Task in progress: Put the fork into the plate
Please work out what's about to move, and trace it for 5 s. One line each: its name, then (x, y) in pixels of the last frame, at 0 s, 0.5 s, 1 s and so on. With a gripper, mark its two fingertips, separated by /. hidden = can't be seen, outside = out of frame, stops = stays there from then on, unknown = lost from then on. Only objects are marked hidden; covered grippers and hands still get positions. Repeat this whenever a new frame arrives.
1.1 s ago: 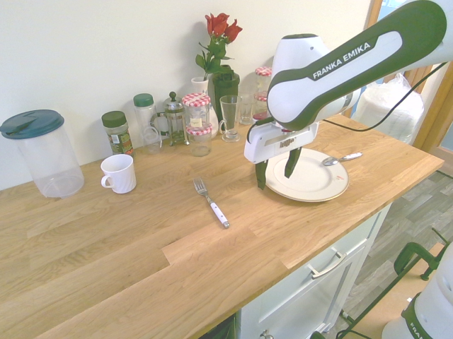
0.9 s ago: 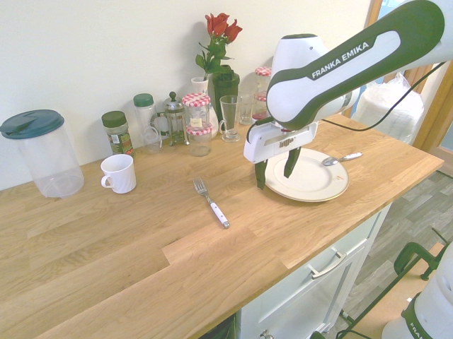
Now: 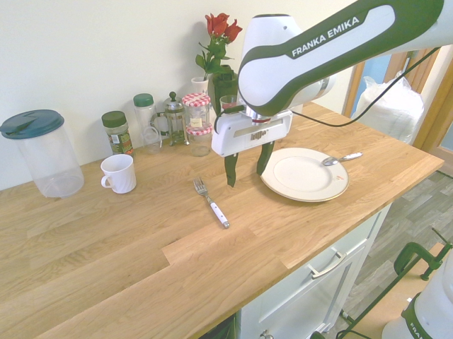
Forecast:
fork with white handle: (212, 203) (212, 203) (212, 203) (212, 203) (212, 203) (212, 203) (215, 200) (218, 196) (226, 191) (257, 183) (288, 176)
robot gripper: (232, 186)/(260, 175) (205, 202)/(237, 189) (202, 215)/(234, 201) (200, 218)/(231, 205) (200, 220)/(229, 208) (207, 217)/(223, 210) (213, 213)/(224, 207) (219, 207)/(227, 204) (228, 202)/(234, 200) (259, 194)/(265, 192) (290, 186)/(297, 185)

